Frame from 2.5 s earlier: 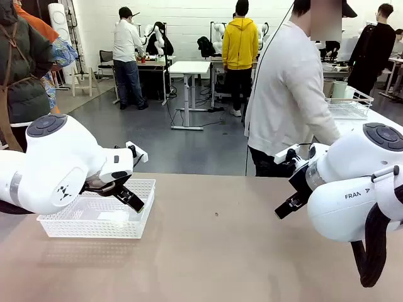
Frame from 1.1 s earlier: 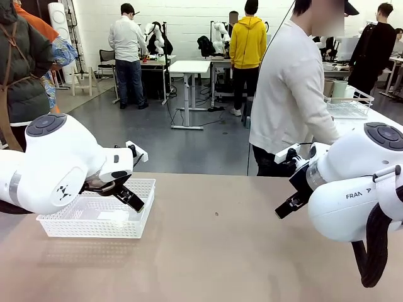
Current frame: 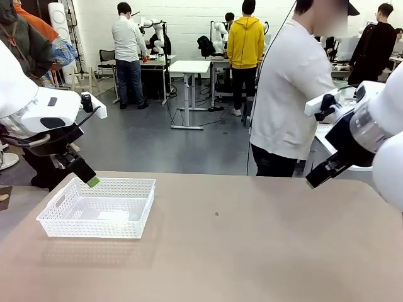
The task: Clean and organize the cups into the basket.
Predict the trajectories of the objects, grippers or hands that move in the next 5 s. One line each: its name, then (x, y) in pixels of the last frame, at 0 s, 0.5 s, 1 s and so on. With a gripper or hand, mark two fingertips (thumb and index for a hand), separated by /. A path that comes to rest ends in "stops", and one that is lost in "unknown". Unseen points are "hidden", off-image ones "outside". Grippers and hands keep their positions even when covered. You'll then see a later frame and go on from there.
brown cup: hidden hidden hidden hidden hidden (344, 68) hidden hidden hidden hidden (356, 91)
blue towel: hidden hidden (350, 90) (346, 88) (351, 86) (361, 78) (356, 92) (353, 95) (357, 94) (366, 87) (364, 100)
hand on the left: outside outside (351, 77)/(358, 75) (351, 78)/(360, 78) outside (344, 71)/(351, 52) (346, 78)/(353, 72) (337, 79)/(343, 77) (338, 82)/(344, 79) (341, 83)/(346, 78) (344, 86)/(354, 78)
hand on the right: outside outside (367, 87)/(374, 86) (350, 92)/(355, 89) (352, 87)/(359, 84) (360, 73)/(366, 68) (356, 82)/(361, 80) (351, 84)/(356, 84) (356, 83)/(363, 84) (356, 86)/(365, 84) (355, 92)/(364, 92)
robot's left gripper: (94, 183)/(75, 164) (96, 186)/(78, 167) (96, 163)/(90, 169) (36, 117)/(46, 150) (0, 121)/(5, 154) outside outside stops
robot's right gripper: (341, 166)/(312, 183) (339, 169)/(310, 184) (336, 167)/(324, 160) (395, 164)/outside outside outside stops

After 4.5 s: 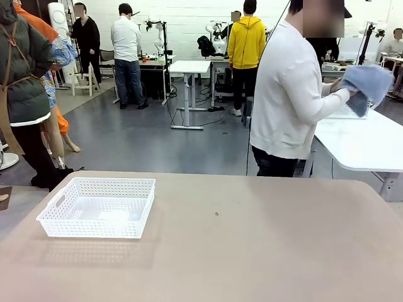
brown cup: hidden (356, 91) (356, 91) (355, 96) (355, 106) (344, 161) (329, 221) stops
blue towel: (366, 87) (364, 100) (354, 107) (351, 119) (358, 138) (358, 138) (358, 138) (358, 138) (356, 122) (354, 106) (353, 93)
hand on the left: (341, 83)/(346, 78) (344, 86)/(354, 78) (345, 90)/(357, 79) (347, 93)/(356, 86) (350, 93)/(353, 97) (356, 118)/(368, 116) (341, 125)/(356, 123) (340, 125)/(355, 123) (343, 107)/(356, 107) (346, 90)/(358, 90) (348, 76)/(359, 76)
hand on the right: (356, 86)/(365, 84) (355, 92)/(364, 92) (353, 98)/(361, 97) (356, 104)/(360, 105) (361, 110)/(360, 116) (337, 167)/(342, 176) (315, 211)/(313, 235) (339, 181)/(339, 190) (344, 155)/(347, 160) (349, 129)/(355, 130) (354, 107)/(361, 106)
robot's left gripper: outside outside outside outside outside outside outside outside (5, 138)/outside (33, 158)/(8, 154) (50, 187)/(23, 179)

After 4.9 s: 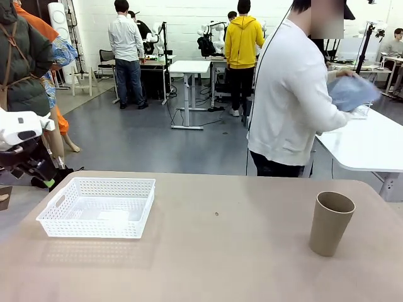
light green cup: hidden hidden hidden (349, 79) hidden hidden hidden hidden hidden (361, 83) (357, 82)
blue towel: (353, 93) (355, 94) (358, 95) (360, 96) (347, 106) (347, 114) (351, 114) (348, 112) (352, 101) (357, 99) (353, 97)
hand on the left: (348, 75)/(360, 77) (347, 76)/(357, 72) (347, 77)/(355, 67) (346, 77)/(352, 62) (345, 86)/(351, 81) (344, 89)/(351, 88) (347, 89)/(356, 90) (345, 89)/(353, 90) (337, 86)/(343, 84) (337, 84)/(346, 79) outside
hand on the right: (353, 108)/(361, 106) (355, 104)/(362, 102) (356, 101)/(363, 98) (357, 97)/(365, 94) (354, 94)/(358, 94) (349, 94)/(354, 96) (348, 94)/(354, 97) (346, 94)/(352, 96) (346, 86)/(353, 87) (350, 90)/(358, 93) (351, 89)/(359, 93)
robot's left gripper: (49, 184)/(23, 176) (51, 188)/(23, 181) (52, 189)/(25, 182) (51, 189)/(24, 182) (51, 189)/(24, 182) (52, 191)/(26, 183) (60, 206)/(35, 198) (66, 219)/(40, 213) stops
robot's right gripper: outside outside outside (393, 194)/outside (390, 194)/(402, 216) (388, 195)/(400, 217) (374, 201)/(385, 226) (363, 214)/(374, 239) (355, 219)/(367, 245) (341, 219)/(353, 243) (336, 221)/(348, 245)

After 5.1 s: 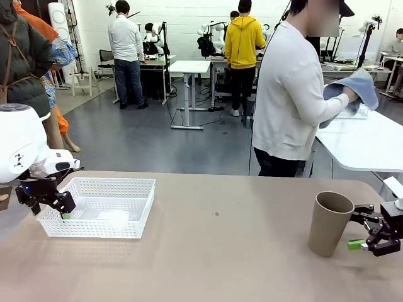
white plastic basket: (99, 209) (99, 209) (99, 209) (99, 209) (99, 209) (102, 208) (105, 211) (108, 213) (134, 213) (165, 211) (196, 210)
brown cup: (329, 224) (328, 225) (325, 226) (321, 226) (318, 226) (318, 226) (320, 222) (321, 219) (335, 201) (353, 178) (370, 156)
light green cup: (356, 82) (359, 86) (360, 89) (360, 91) hidden (360, 80) hidden hidden hidden hidden hidden
blue towel: (351, 97) (358, 102) (361, 106) (353, 105) (352, 97) (350, 101) (346, 105) (343, 109) (345, 107) (348, 104) (352, 101)
hand on the left: outside (346, 84)/(359, 77) (348, 85)/(360, 78) (350, 87)/(363, 80) outside (346, 81)/(357, 71) (344, 84)/(354, 78) (342, 87)/(350, 85) outside outside outside
hand on the right: (351, 88)/(359, 93) (355, 91)/(363, 97) (357, 93)/(365, 100) (354, 94)/(360, 101) (353, 88)/(361, 95) (352, 93)/(359, 98) (350, 91)/(356, 96) (348, 90)/(353, 94) (349, 90)/(354, 93) (351, 90)/(356, 94) (353, 90)/(359, 94)
robot's left gripper: (65, 220)/(39, 213) (66, 222)/(40, 215) (68, 221)/(42, 214) (68, 221)/(43, 214) (59, 220)/(54, 219) (56, 221)/(55, 221) (58, 223)/(56, 222) (58, 224)/(56, 223) (79, 224)/(77, 224) (111, 219)/(109, 219) (145, 216)/(143, 216)
robot's right gripper: (336, 221)/(348, 245) (331, 224)/(343, 248) (319, 227)/(331, 250) (306, 227)/(318, 250) (301, 233)/(307, 244) (302, 238)/(304, 241) (302, 232)/(309, 245) (303, 226)/(313, 244) (318, 198)/(328, 215) (343, 166)/(354, 183) (347, 165)/(359, 181)

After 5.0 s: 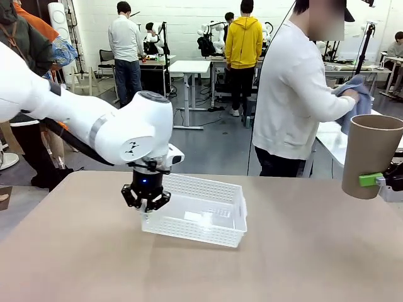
brown cup: (370, 156) (369, 156) (361, 151) (310, 132) (239, 156) (222, 183) (218, 196) (214, 199) (218, 213) stops
light green cup: hidden (357, 83) (361, 89) (360, 96) hidden hidden hidden hidden hidden hidden hidden
blue towel: (352, 101) (355, 97) (356, 101) (356, 107) (349, 120) (351, 121) (349, 122) (344, 122) (337, 121) (339, 117) (347, 110)
hand on the right: (353, 90)/(359, 94) (351, 88)/(358, 95) (353, 90)/(359, 97) (354, 89)/(359, 94) outside (358, 103)/(363, 106) outside outside outside outside outside
robot's left gripper: (145, 216)/(143, 216) (154, 216)/(152, 216) stops
robot's right gripper: (347, 165)/(359, 181) (346, 165)/(358, 181) (346, 165)/(358, 181) (298, 135)/(301, 154) (236, 174)/(238, 191) (226, 187)/(230, 205) (225, 202)/(230, 219) (220, 203)/(223, 219) (219, 201)/(222, 219) (219, 183)/(221, 199) (277, 140)/(284, 158)

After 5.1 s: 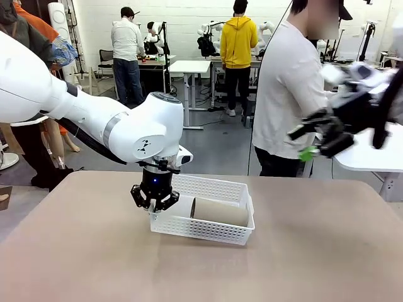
light green cup: hidden (363, 95) (360, 96) (353, 104) (337, 183) (334, 215) stops
blue towel: (348, 109) (349, 109) (346, 129) (349, 135) (349, 135) (349, 135) (350, 135) (350, 135) (352, 132) (356, 118) (367, 94)
hand on the left: outside (353, 92)/(361, 84) (350, 98)/(358, 87) (345, 96)/(351, 98) (351, 119)/(366, 118) (346, 123)/(362, 122) (335, 124)/(346, 123) (327, 122)/(332, 122) (324, 120)/(328, 118) outside outside
hand on the right: outside (357, 103)/(361, 110) (363, 120)/(366, 126) (358, 112)/(356, 118) (326, 184)/(327, 198) (320, 207)/(319, 227) (337, 166)/(335, 178) (348, 131)/(348, 138) (360, 123)/(363, 128) (359, 113)/(368, 117) (368, 91)/(376, 91)
robot's right gripper: (296, 139)/(306, 158) (364, 157)/(379, 178) (378, 160)/(392, 181) (375, 161)/(390, 182) (376, 161)/(390, 182) (376, 161)/(390, 182) (375, 162)/(389, 183) (367, 187)/(380, 206) (356, 202)/(368, 220) (345, 210)/(356, 227) (337, 211)/(349, 229)

